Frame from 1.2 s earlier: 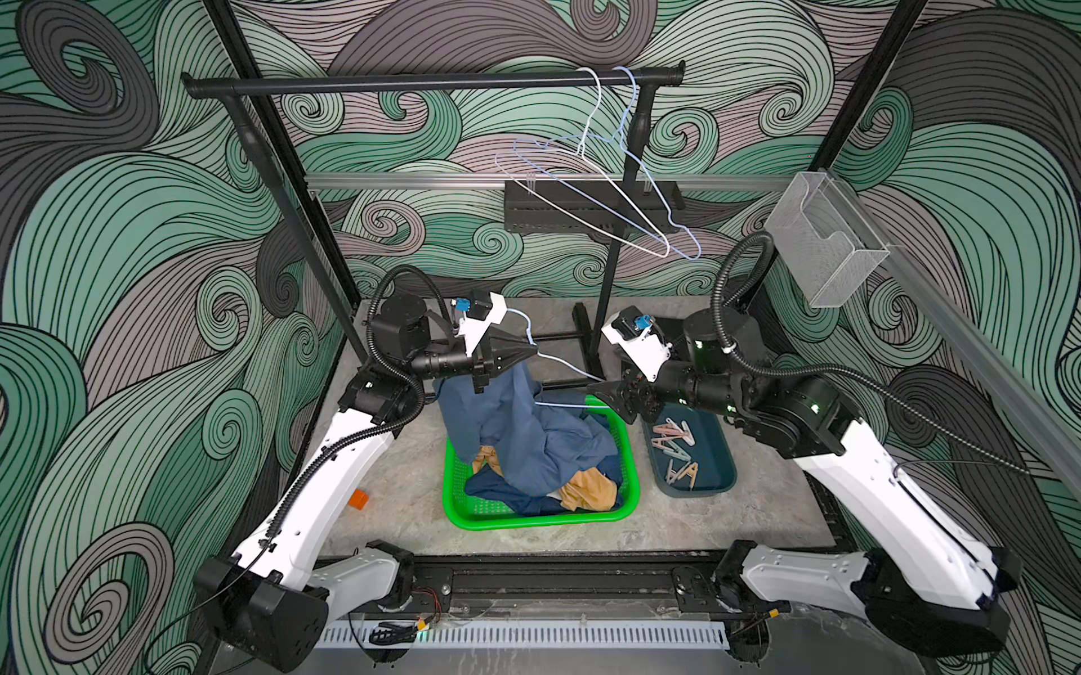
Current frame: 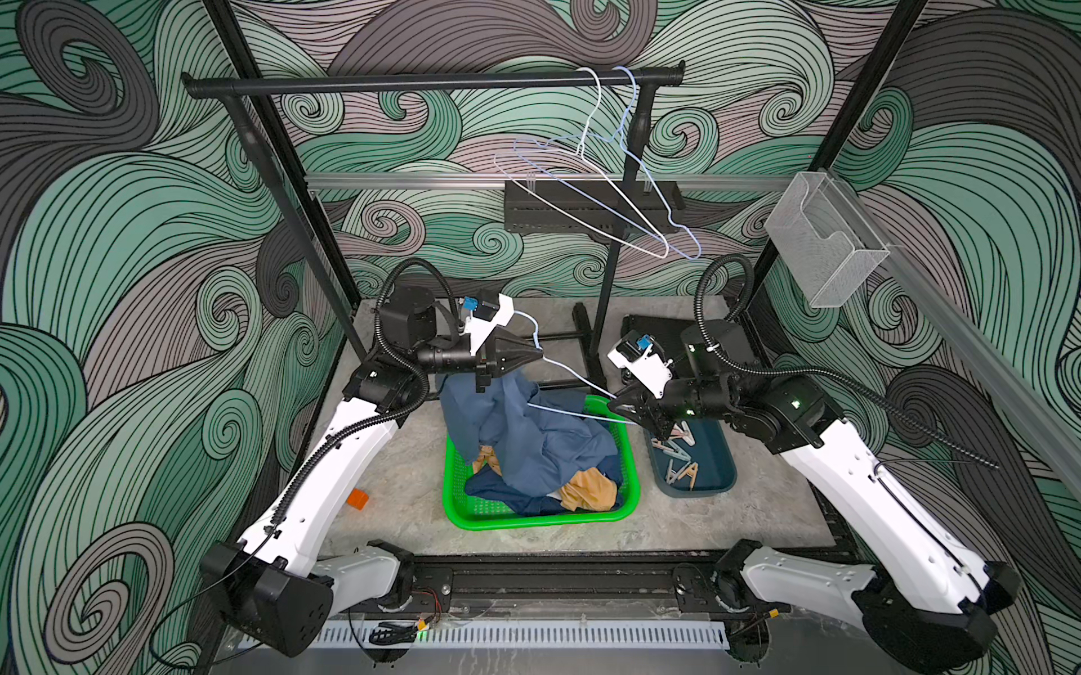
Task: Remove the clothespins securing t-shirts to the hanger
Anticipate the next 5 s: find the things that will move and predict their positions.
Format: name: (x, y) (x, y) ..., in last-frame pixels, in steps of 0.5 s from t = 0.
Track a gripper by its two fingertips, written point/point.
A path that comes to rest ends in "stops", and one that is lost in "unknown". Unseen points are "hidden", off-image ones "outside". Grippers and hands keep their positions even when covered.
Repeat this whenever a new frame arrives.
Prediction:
light blue wire hanger: (549, 380) (559, 388) (576, 390) (581, 378) (585, 365) (589, 356) (594, 350) (608, 336) (618, 324) (609, 306) (589, 267)
slate blue t-shirt: (524, 432) (525, 435) (529, 442) (528, 437) (528, 434) (533, 434) (535, 433) (540, 435) stops
robot's left gripper: (541, 351)/(542, 353) (549, 357)/(550, 360) (552, 374)/(555, 397) (519, 348)/(535, 384) (467, 371)/(498, 386) (466, 420)/(497, 427) (486, 428)/(488, 428) (527, 420)/(529, 420) (539, 454)/(540, 455) (507, 445)/(532, 451) (478, 414)/(511, 425)
robot's right gripper: (609, 407)/(613, 400) (616, 416)/(617, 414) (634, 423)/(635, 422) (639, 421)/(640, 420) (646, 410)/(647, 408) (650, 403)/(651, 401) (648, 403)/(649, 401) (665, 389)/(666, 388) (669, 380)/(670, 378) (664, 371)/(666, 370) (634, 343)/(636, 342)

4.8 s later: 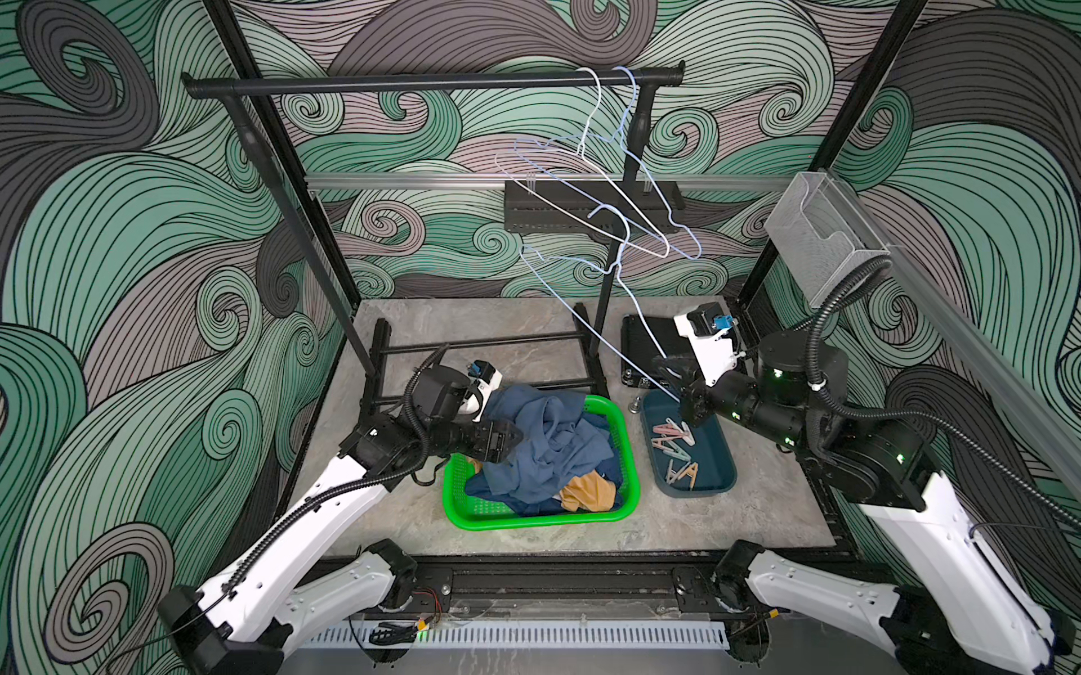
light blue wire hanger: (605, 297) (571, 227) (540, 156) (528, 158) (540, 165) (551, 174) stops
robot's left gripper: (489, 425)/(520, 435) (478, 418)/(511, 430) (480, 416)/(512, 428) (478, 417)/(511, 429) (476, 418)/(510, 431) (476, 421)/(510, 434) (466, 409)/(503, 423) (445, 386)/(490, 401) (409, 382)/(456, 392) (396, 390)/(438, 391) (389, 396)/(429, 391)
robot's right gripper: (654, 361)/(655, 360) (610, 303)/(612, 303) (566, 223)/(568, 223) (558, 229)/(560, 228) (556, 239)/(569, 237) (563, 261)/(605, 250) (595, 291)/(638, 278) (623, 348)/(672, 331) (667, 391)/(716, 387) (700, 395)/(747, 405) (676, 394)/(718, 398)

